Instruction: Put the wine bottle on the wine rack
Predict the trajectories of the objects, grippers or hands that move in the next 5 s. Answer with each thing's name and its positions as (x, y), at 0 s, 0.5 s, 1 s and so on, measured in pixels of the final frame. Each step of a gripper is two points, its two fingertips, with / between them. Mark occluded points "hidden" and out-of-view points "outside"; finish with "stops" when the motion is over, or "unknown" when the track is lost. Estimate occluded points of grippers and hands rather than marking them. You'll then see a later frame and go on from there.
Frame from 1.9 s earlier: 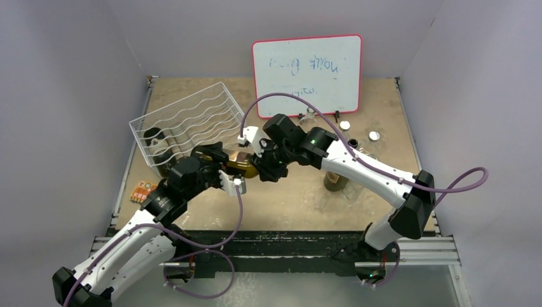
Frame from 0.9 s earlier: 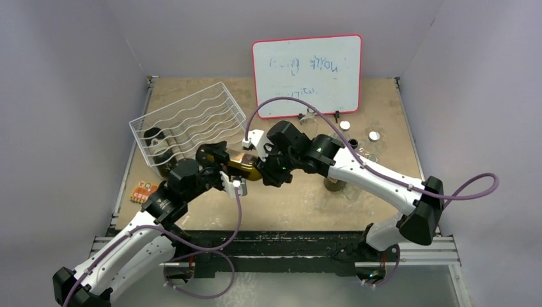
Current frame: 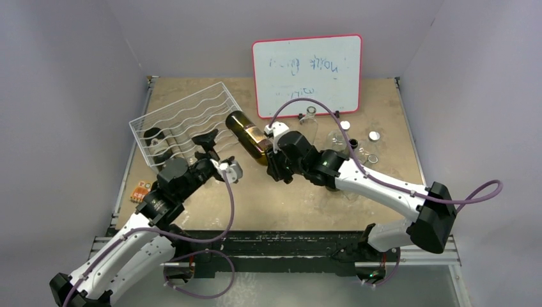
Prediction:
brown wine bottle with gold label: (253, 141) (247, 153) (239, 160) (231, 157) (221, 150) (212, 141) (208, 136) stops
robot's left gripper: (218, 131)/(233, 155) (191, 108)/(222, 112) (187, 113)/(219, 113) (185, 112)/(217, 113) (180, 111)/(211, 110) (181, 111)/(212, 110) (184, 111)/(214, 110) (176, 111)/(207, 109) (174, 110)/(205, 108) (180, 110)/(211, 109) (191, 110)/(221, 113)
robot's right gripper: (268, 171)/(275, 166) (264, 182)/(270, 178) (257, 189)/(263, 185) (244, 180)/(250, 176) (226, 168)/(232, 165) (217, 160)/(223, 158) (204, 155)/(220, 149) (208, 146)/(226, 140) (259, 115)/(281, 113) (300, 112)/(321, 113) (301, 112)/(316, 112)

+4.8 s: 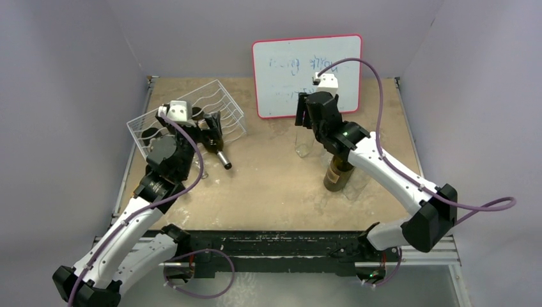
slim clear glass bottle: (307, 136) (306, 137) (299, 138) (285, 145) (275, 153) (271, 153) (264, 150) (257, 154) (255, 167) (252, 174) (251, 175)
robot's left gripper: (188, 109)/(218, 111) (193, 112)/(223, 115) (210, 113)/(237, 123) (248, 131)/(266, 151) (261, 150)/(272, 173) (268, 158)/(272, 172) (252, 151)/(259, 165) (242, 152)/(249, 167) (241, 157)/(244, 172) stops
robot's right gripper: (300, 111)/(319, 112) (304, 114)/(311, 114) (300, 116)/(307, 114) (286, 122)/(293, 119) (274, 136)/(278, 131) (271, 140)/(273, 133) (275, 140)/(285, 122) (272, 139)/(285, 124) (264, 157)/(273, 143) (256, 173)/(263, 161) (252, 181)/(258, 172)

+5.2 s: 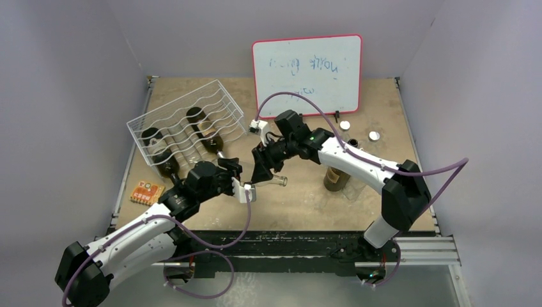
slim clear glass bottle: (250, 176) (257, 169) (263, 163) (262, 151) (254, 142) (244, 137) (234, 128) (226, 124) (223, 122) (226, 121) (228, 123)
robot's left gripper: (239, 161)/(240, 175) (240, 156)/(243, 175) (237, 145)/(245, 167) (206, 109)/(232, 118) (185, 101)/(213, 102) (181, 113)/(209, 111) (171, 117)/(199, 111) stops
robot's right gripper: (252, 182)/(258, 173) (255, 174)/(264, 165) (265, 166)/(276, 157) (267, 162)/(279, 154) (256, 155)/(268, 148) (246, 150)/(257, 143) (235, 138)/(246, 133) (223, 130)/(235, 124) (223, 130)/(234, 124) (223, 131)/(239, 122) (243, 114)/(264, 106)

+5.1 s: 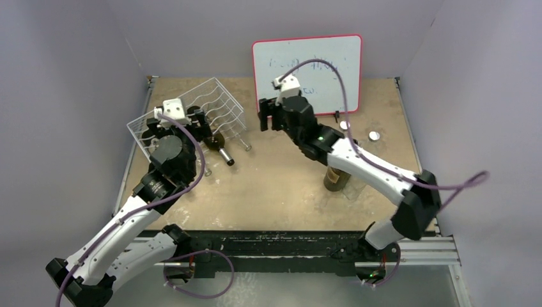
olive wine bottle with brown label: (340, 170) (340, 170) (340, 170) (337, 170) (323, 160) (299, 155) (282, 158) (274, 158) (271, 162) (260, 164) (251, 166)
robot's left gripper: (171, 115)/(200, 110) (187, 112)/(215, 113) (213, 114)/(238, 123) (225, 117)/(247, 129) (248, 128)/(265, 144) (270, 148)/(282, 165) (274, 157)/(285, 176) (275, 159)/(282, 178) (263, 159)/(270, 180) (244, 153)/(249, 173) (236, 152)/(239, 171)
robot's right gripper: (260, 113)/(281, 107) (320, 118)/(346, 120) (337, 136)/(361, 140) (345, 144)/(354, 145) (325, 134)/(334, 133) (302, 128)/(309, 125) (285, 130)/(292, 126) (281, 129)/(287, 124) (285, 135)/(303, 120) (279, 149)/(298, 136) (272, 172)/(287, 158)

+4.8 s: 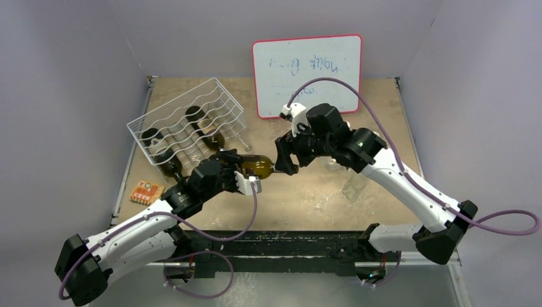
olive wine bottle with brown label: (252, 166) (248, 167) (243, 168) (243, 164) (252, 141) (246, 120) (234, 110) (228, 107) (224, 105) stops
robot's left gripper: (237, 151)/(241, 171) (234, 152)/(236, 170) (231, 152)/(233, 171) (233, 150)/(236, 168) (227, 138)/(240, 161) (177, 94)/(213, 100) (188, 90)/(222, 89) (166, 106)/(197, 95) (153, 114)/(181, 98) (153, 114)/(181, 98) (165, 110)/(195, 99)
robot's right gripper: (276, 166)/(292, 152) (267, 177)/(279, 165) (264, 183)/(267, 179) (266, 182)/(270, 177) (273, 164)/(278, 159) (265, 144)/(272, 139) (247, 136)/(253, 132) (237, 128)/(243, 125) (236, 123)/(242, 120) (229, 123)/(246, 113) (248, 106)/(269, 98)

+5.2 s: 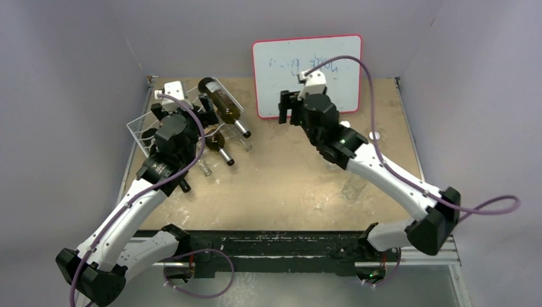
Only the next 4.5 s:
wide clear bottle with silver cap: (337, 148) (337, 148) (327, 145) (318, 142) (308, 138) (301, 128) (299, 135) (296, 142) (292, 145) (288, 144)
robot's left gripper: (179, 106)/(209, 100) (194, 103)/(223, 103) stops
robot's right gripper: (280, 104)/(304, 100) (335, 104)/(361, 110) (339, 124)/(356, 128) (334, 126)/(343, 127) (310, 114)/(319, 113) (305, 111)/(314, 110) (311, 133)/(320, 131) (304, 148)/(312, 146) (299, 173)/(307, 171) (295, 177)/(303, 175)

